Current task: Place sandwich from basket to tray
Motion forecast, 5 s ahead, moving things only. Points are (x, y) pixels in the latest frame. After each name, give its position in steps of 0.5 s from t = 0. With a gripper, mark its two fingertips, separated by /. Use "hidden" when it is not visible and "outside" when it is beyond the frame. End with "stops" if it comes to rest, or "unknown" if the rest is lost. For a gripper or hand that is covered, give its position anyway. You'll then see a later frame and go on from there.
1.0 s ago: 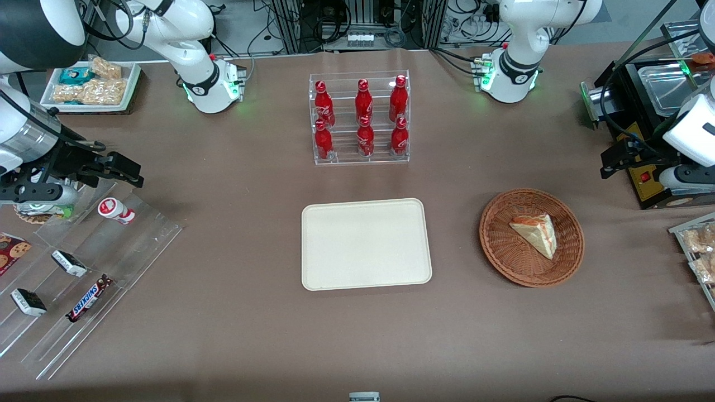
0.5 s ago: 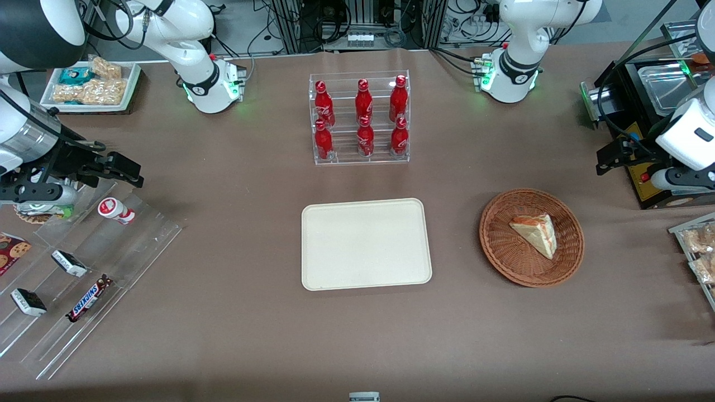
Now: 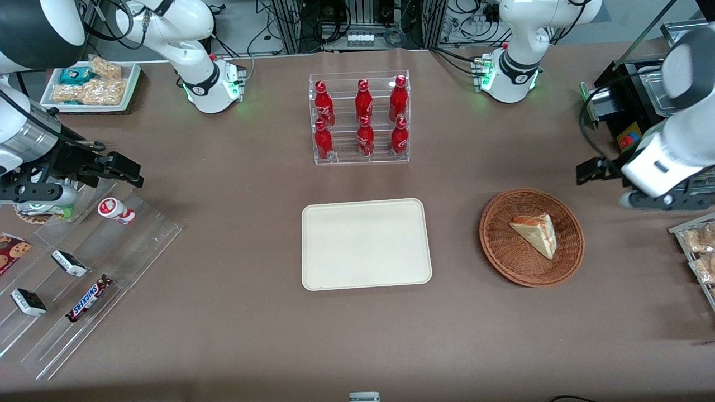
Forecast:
triangular sandwich: (536, 234) (536, 234) (536, 234) (537, 234) (511, 240) (434, 253) (372, 247) (364, 248) stops
gripper: (579, 182)/(621, 183) (554, 212)/(587, 203) (546, 230)/(563, 207) (537, 235)/(546, 219) (530, 236)/(535, 230) (431, 242)/(436, 240) (372, 235)/(377, 234) (362, 237)/(369, 236) (370, 235)/(401, 226) (465, 235)/(502, 223) (557, 207)/(599, 202)

